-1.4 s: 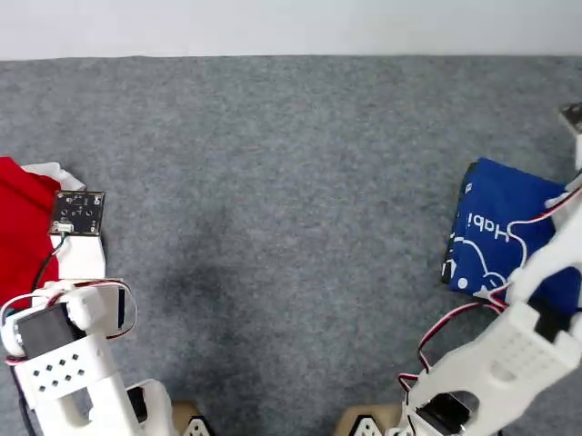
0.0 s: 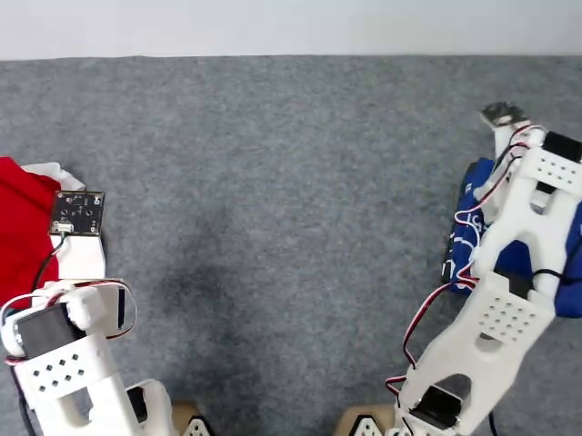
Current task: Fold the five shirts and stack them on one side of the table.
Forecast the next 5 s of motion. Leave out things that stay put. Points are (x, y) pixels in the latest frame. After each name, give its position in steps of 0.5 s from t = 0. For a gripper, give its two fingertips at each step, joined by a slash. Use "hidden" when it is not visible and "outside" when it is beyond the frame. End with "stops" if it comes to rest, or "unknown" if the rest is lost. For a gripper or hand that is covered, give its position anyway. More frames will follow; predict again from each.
red shirt: (38, 232) (38, 232) (38, 232) (38, 232) (38, 232) (38, 230) (35, 221) (49, 189) (162, 175) (263, 209) (231, 237)
left gripper: (91, 287)/(100, 287) (86, 277)/(96, 277) (81, 266)/(92, 266) (59, 242)/(80, 243) (43, 225)/(77, 231) (54, 227)/(75, 232) (57, 214)/(65, 216) (50, 146)/(58, 147) (158, 110)/(166, 114) (242, 165)/(249, 171) (149, 211)/(161, 217)
right gripper: (505, 215)/(487, 223) (502, 204)/(487, 211) (500, 194)/(487, 199) (501, 192)/(490, 196) (493, 227)/(482, 231) (490, 242)/(479, 245) (491, 248)/(480, 251) (498, 249)/(487, 252) (493, 260)/(482, 263) (475, 277)/(465, 281) (446, 274)/(436, 280)

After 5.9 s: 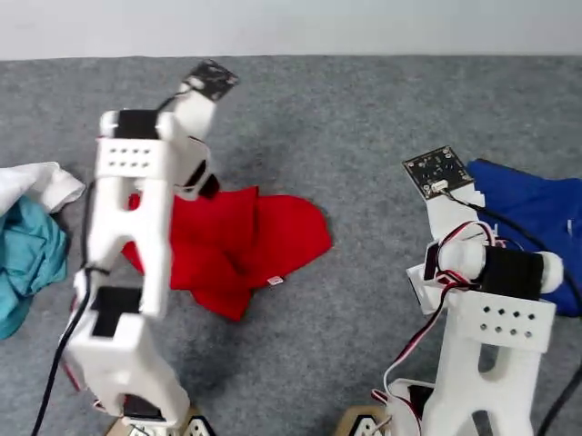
red shirt: (219, 243) (219, 243) (219, 243) (218, 240) (215, 234) (211, 231) (200, 244) (181, 265) (180, 268) (182, 268) (185, 267)
left gripper: (184, 185)/(214, 197) (215, 179)/(243, 190) (237, 185)/(253, 191) (237, 177)/(245, 181) (224, 153)/(231, 157) (198, 144)/(206, 147) (125, 205)/(132, 208) (62, 288)/(70, 290) stops
right gripper: (446, 274)/(436, 280) (442, 283)/(432, 288) (439, 287)/(429, 292) (439, 287)/(429, 292) (439, 287)/(429, 292) (440, 283)/(430, 289) (431, 265)/(420, 272) (360, 250)/(346, 264) (303, 245)/(290, 263) (293, 245)/(285, 254) (305, 239)/(299, 247)

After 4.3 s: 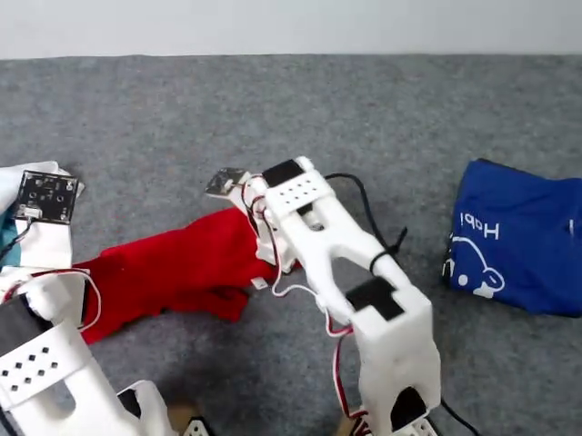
red shirt: (180, 268) (184, 267) (187, 266) (206, 233) (224, 200) (239, 180) (249, 181) (256, 186) (260, 198) (263, 209) (264, 210)
left gripper: (65, 292)/(74, 294) (65, 292)/(73, 293) (64, 291)/(72, 292) (39, 219)/(47, 220) (15, 148)/(21, 148) (0, 105)/(6, 104) outside outside outside (93, 59)/(101, 62) (106, 70)/(114, 73)
right gripper: (288, 247)/(280, 257) (300, 242)/(293, 250) (312, 236)/(306, 243) (378, 159)/(371, 165) (444, 82)/(436, 87) (503, 46)/(494, 51) (551, 74)/(543, 79) (555, 98)/(548, 104) (492, 120)/(485, 126) (428, 141)/(422, 147) (411, 141)/(405, 147)

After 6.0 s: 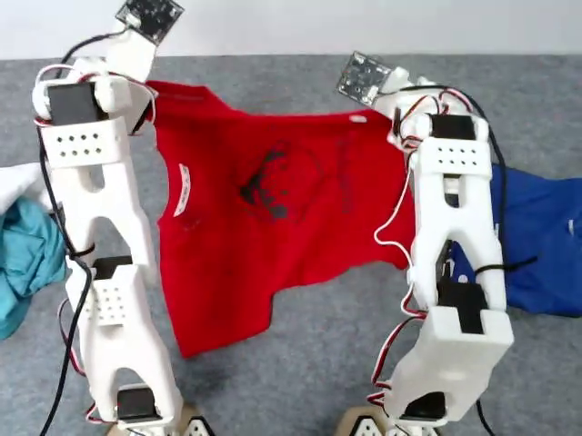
red shirt: (266, 207) (269, 233) (272, 244) (273, 252) (275, 260) (276, 262) (276, 262) (276, 257) stops
left gripper: (138, 97)/(145, 102) (149, 163)/(156, 168) (158, 214)/(164, 224) (166, 260)/(171, 278) (174, 307)/(179, 333) (160, 255)/(175, 273) (165, 206)/(187, 217) (157, 199)/(170, 202) (155, 202)/(165, 205) (155, 205)/(166, 210) (155, 209)/(166, 215)
right gripper: (400, 130)/(395, 136) (407, 177)/(401, 183) (415, 196)/(407, 206) (423, 207)/(414, 222) (430, 219)/(421, 238) (419, 190)/(402, 205) (398, 188)/(379, 202) (396, 186)/(384, 195) (396, 184)/(386, 191) stops

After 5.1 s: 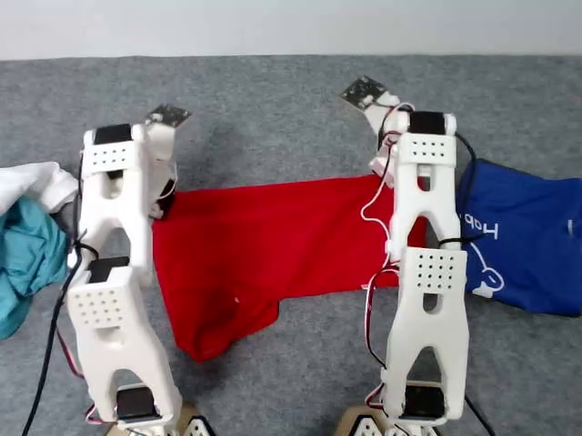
red shirt: (276, 253) (276, 253) (276, 251) (276, 250) (276, 250) (278, 250) (278, 250) (278, 250) (278, 250) (280, 247) (283, 243)
left gripper: (156, 210)/(166, 216) (173, 201)/(185, 209) (173, 184)/(188, 192) (177, 191)/(192, 199) (179, 200)/(192, 206) (167, 186)/(181, 193) (163, 192)/(176, 198) (163, 192)/(176, 198) (163, 193)/(176, 199) (163, 203)/(176, 209) (163, 203)/(176, 209)
right gripper: (396, 180)/(386, 187) (386, 181)/(375, 189) (384, 171)/(374, 178) (386, 177)/(375, 184) (383, 174)/(373, 181) (383, 174)/(370, 182) (412, 176)/(394, 181) (422, 186)/(401, 189) (414, 185)/(397, 189) (406, 176)/(398, 179) (405, 161)/(394, 164)

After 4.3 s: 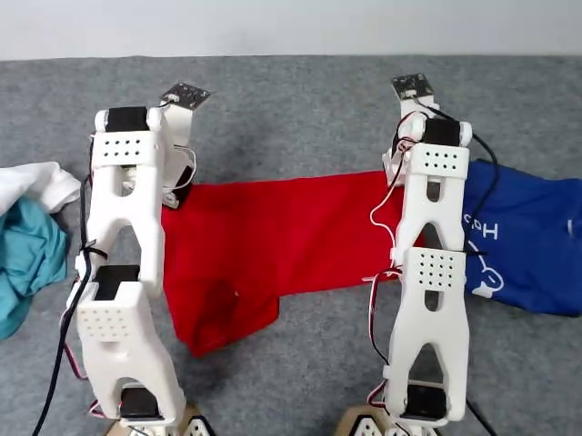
left gripper: (163, 203)/(176, 209) (163, 203)/(176, 209) (163, 203)/(176, 209) (136, 207)/(152, 213) (109, 212)/(128, 217) outside outside outside outside outside outside
right gripper: (406, 184)/(398, 187) (406, 163)/(398, 166) (402, 158)/(387, 162) (396, 163)/(381, 169) (390, 168)/(374, 177) (327, 210)/(315, 223) (235, 274)/(229, 294) (195, 307)/(195, 332) (194, 308)/(198, 332) (200, 312)/(205, 331) (200, 314)/(204, 325)

